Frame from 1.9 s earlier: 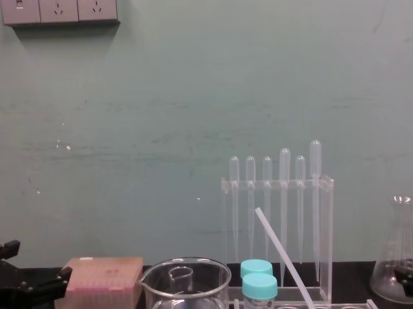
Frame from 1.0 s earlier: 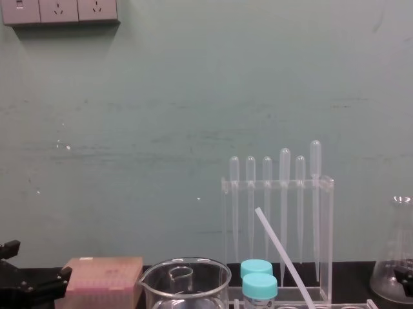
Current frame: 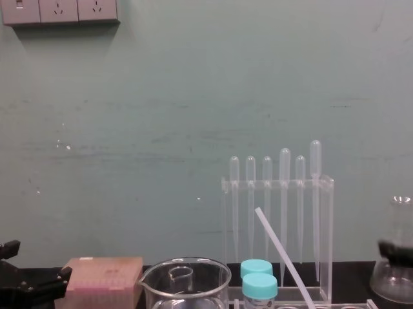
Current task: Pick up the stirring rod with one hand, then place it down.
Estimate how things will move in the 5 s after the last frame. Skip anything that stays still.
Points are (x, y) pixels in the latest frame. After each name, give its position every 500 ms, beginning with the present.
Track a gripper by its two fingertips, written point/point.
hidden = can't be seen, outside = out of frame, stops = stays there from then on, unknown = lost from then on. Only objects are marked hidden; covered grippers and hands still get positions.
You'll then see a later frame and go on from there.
white stirring rod: (299, 283) (299, 283) (299, 283) (299, 283) (299, 283) (299, 283) (299, 279) (298, 261) (307, 223) (331, 148) (338, 128)
right black gripper: (394, 257)/(381, 247) (299, 217)/(301, 213) (264, 223)/(273, 219) (243, 240)/(257, 235) (237, 245)/(251, 240) (241, 242)/(252, 239) (249, 234)/(252, 232) (254, 207)/(260, 203) (273, 165)/(278, 162) (301, 86)/(306, 84) (308, 67)/(313, 65)

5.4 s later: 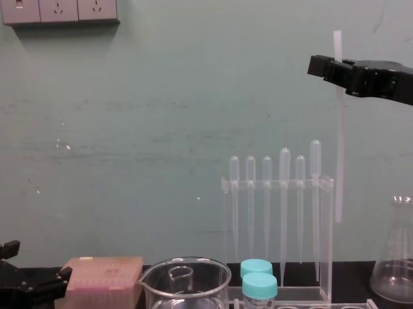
white stirring rod: (339, 126) (338, 129) (337, 131) (337, 132) (337, 134) (336, 136) (332, 159) (324, 203) (316, 228) (313, 253) (315, 271)
right black gripper: (310, 66)/(314, 64) (308, 68)/(312, 66) (307, 70)/(311, 68) (307, 71)/(311, 69) (307, 72)/(311, 70) (305, 74)/(310, 72) (300, 97)/(305, 95) (290, 140)/(296, 137) (283, 166)/(289, 162) (279, 194)/(285, 190) (277, 215)/(284, 211)

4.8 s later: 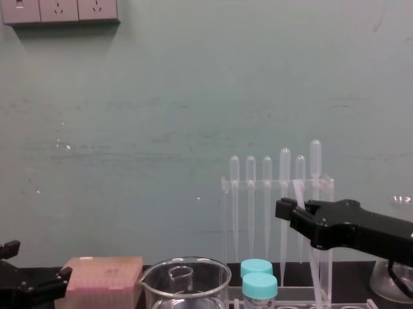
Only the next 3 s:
white stirring rod: (314, 267) (316, 277) (316, 277) (313, 275) (306, 282) stops
right black gripper: (277, 210)/(284, 206) (276, 223)/(283, 219) (274, 223)/(284, 218) (264, 226)/(287, 213) (260, 229)/(293, 210) (297, 242)/(335, 226) (365, 277)/(393, 261)

